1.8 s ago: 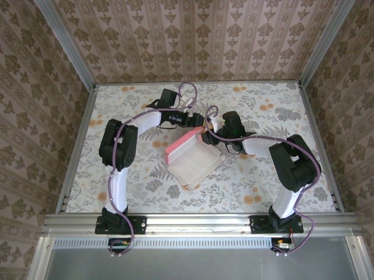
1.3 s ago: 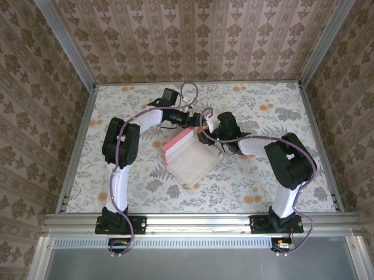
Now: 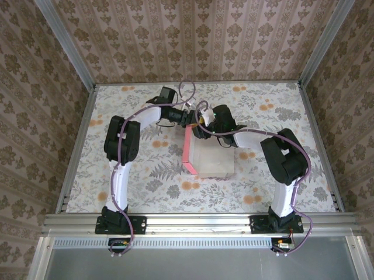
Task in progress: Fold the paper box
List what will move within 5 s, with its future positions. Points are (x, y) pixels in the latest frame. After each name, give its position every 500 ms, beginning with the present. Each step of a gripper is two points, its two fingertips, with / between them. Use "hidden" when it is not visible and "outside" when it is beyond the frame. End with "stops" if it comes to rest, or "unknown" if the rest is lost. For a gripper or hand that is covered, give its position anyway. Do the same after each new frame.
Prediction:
pink paper box: (208, 152) (208, 150) (205, 149) (206, 146) (203, 141) (196, 139) (193, 147) (196, 158) (203, 173) (204, 180) (199, 178)
robot's left gripper: (200, 125)/(204, 123) (198, 125)/(203, 122) (200, 123)/(203, 119) (204, 117)/(204, 110) (202, 117)/(202, 109) (201, 119)/(200, 108) (196, 110)/(200, 102) (182, 120)/(192, 116) (164, 133)/(178, 133) (161, 150)/(176, 151) (161, 149)/(176, 150)
robot's right gripper: (192, 129)/(198, 126) (191, 129)/(196, 125) (191, 126)/(196, 124) (194, 122)/(199, 120) (194, 121)/(197, 120) (194, 122)/(195, 121) (201, 131)/(201, 131) (211, 139)/(211, 138) (212, 153)/(213, 153) (210, 161)/(213, 157) (205, 156)/(208, 151)

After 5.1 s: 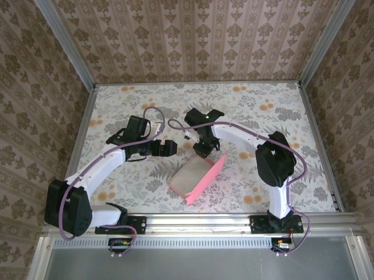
pink paper box: (198, 177) (198, 177) (198, 177) (198, 181) (198, 181) (198, 181) (198, 184) (203, 188) (201, 179) (195, 170) (195, 169)
robot's left gripper: (161, 149)/(176, 149) (163, 157)/(179, 158) (167, 165)/(183, 168) (173, 171)/(188, 174) (173, 171)/(186, 173) (174, 172)/(186, 173) (178, 174)/(190, 175) (171, 162)/(182, 162) (168, 158)/(180, 158) (162, 157)/(172, 156) (161, 158)/(169, 157)
robot's right gripper: (203, 154)/(207, 149) (196, 137)/(207, 133) (208, 150)/(223, 149) (207, 157)/(223, 156) (214, 154)/(233, 154) (208, 162)/(225, 163) (213, 165)/(221, 166) (221, 162)/(222, 162) (200, 144)/(201, 144) (186, 137)/(192, 131) (191, 171)/(192, 170)

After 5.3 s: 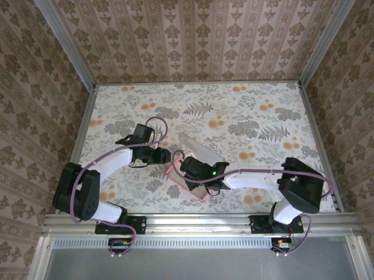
robot's left gripper: (162, 160)/(169, 159) (165, 160)/(173, 159) (172, 158)/(172, 158) (176, 160)/(176, 160) (175, 159)/(175, 159) (177, 159)/(177, 159) (176, 158)/(176, 158) (171, 152)/(175, 153) (164, 161)/(172, 161) (169, 130)/(177, 133) (177, 128)/(182, 134)
robot's right gripper: (189, 175)/(190, 175) (191, 181)/(191, 181) (190, 181)/(190, 181) (189, 181)/(190, 181) (189, 181)/(189, 181) (188, 181)/(189, 181) (189, 182)/(189, 182) (183, 166)/(188, 163) (204, 149)/(216, 141) (217, 166)/(231, 162) (216, 171)/(225, 169)

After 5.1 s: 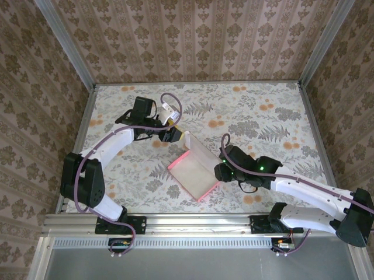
pink paper box: (195, 168) (196, 168) (195, 167) (190, 161) (187, 159) (189, 159) (192, 160) (193, 160) (194, 161) (195, 157) (197, 153)
robot's left gripper: (177, 128)/(183, 134) (178, 128)/(183, 134) (178, 128)/(183, 135) (178, 129)/(183, 135) (172, 123)/(177, 131) (173, 126)/(177, 132) (173, 131)/(176, 136) (173, 136)/(175, 138) stops
robot's right gripper: (218, 171)/(225, 169) (220, 171)/(226, 170) (224, 172)/(225, 172) (220, 158)/(221, 158) (216, 158)/(217, 158) (218, 158)/(218, 158) (220, 156)/(220, 156) (220, 156)/(221, 155) (221, 156)/(221, 156) (223, 150)/(224, 150) (222, 142)/(223, 142)

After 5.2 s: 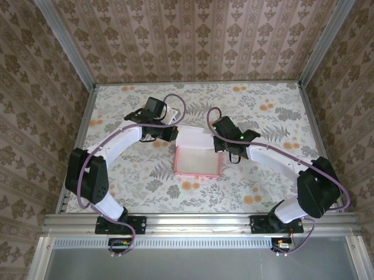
pink paper box: (198, 152) (198, 150) (199, 148) (201, 150) (201, 153) (203, 157) (204, 159) (206, 160) stops
robot's left gripper: (176, 135)/(176, 135) (178, 127)/(178, 127) (178, 129)/(178, 129) (178, 138)/(178, 138) (178, 142)/(178, 142) (181, 145)/(181, 145) (183, 147)/(183, 147) (185, 148)/(185, 148) (186, 150)/(186, 150) (175, 156)/(190, 169) (177, 154)/(191, 161)
robot's right gripper: (221, 141)/(222, 141) (220, 130)/(220, 130) (219, 130)/(219, 130) (219, 135)/(220, 135) (219, 140)/(221, 140) (220, 145)/(225, 145) (215, 158)/(229, 153) (213, 151)/(224, 147) (212, 148)/(219, 147) (212, 156)/(219, 155) (212, 161)/(218, 160)

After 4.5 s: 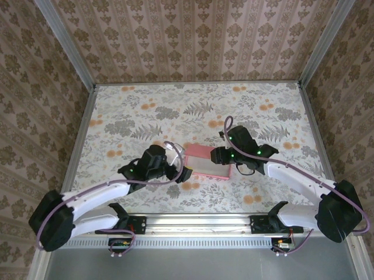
robot's left gripper: (176, 156)/(190, 169) (177, 154)/(191, 161) (182, 163)/(190, 165) (189, 161)/(194, 162) (180, 162)/(190, 163) (184, 156)/(193, 157) (192, 158)/(197, 159) (193, 161)/(197, 162) (192, 164)/(197, 164) (196, 159)/(202, 161) (197, 159)/(211, 163)
robot's right gripper: (212, 155)/(219, 155) (212, 161)/(218, 160) (212, 162)/(218, 161) (214, 164)/(218, 164) (215, 164)/(221, 163) (224, 160)/(235, 161) (228, 168)/(237, 171) (229, 169)/(236, 171) (232, 172)/(239, 173) (224, 164)/(232, 165) (215, 162)/(230, 164)

